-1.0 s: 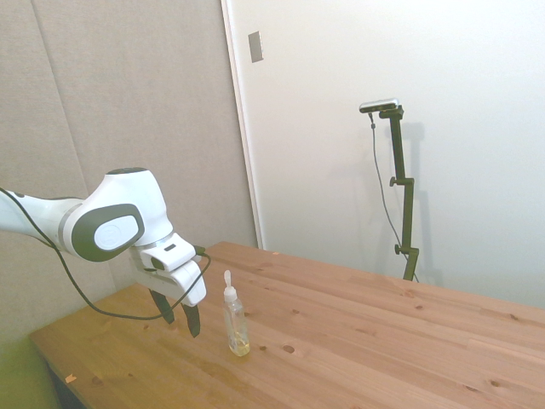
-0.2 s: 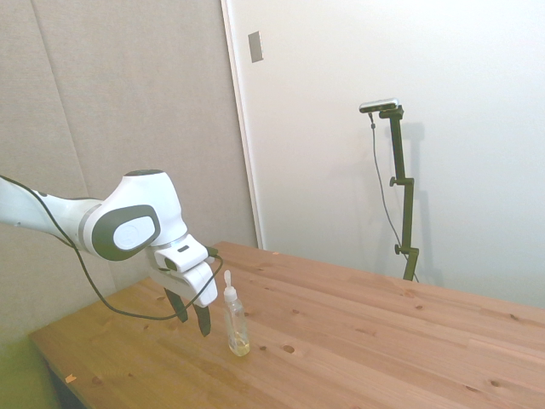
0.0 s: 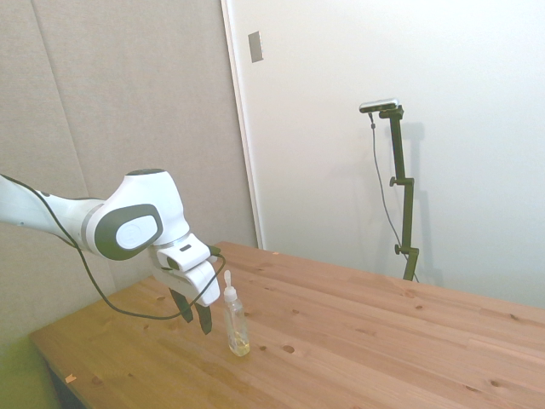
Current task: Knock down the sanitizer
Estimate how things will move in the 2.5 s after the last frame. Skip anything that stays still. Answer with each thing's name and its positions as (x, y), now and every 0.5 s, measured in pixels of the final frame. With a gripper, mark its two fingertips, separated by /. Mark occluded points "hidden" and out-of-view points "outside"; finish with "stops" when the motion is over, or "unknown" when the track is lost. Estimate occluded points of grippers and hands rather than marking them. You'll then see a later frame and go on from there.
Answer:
clear sanitizer pump bottle: (236, 320) (236, 320) (250, 322) (279, 324) stops
gripper: (208, 328)/(189, 316) (217, 326)/(206, 319) (231, 319)/(230, 318) (266, 305)/(266, 305) (286, 300)/(286, 300) (276, 293)/(275, 292)

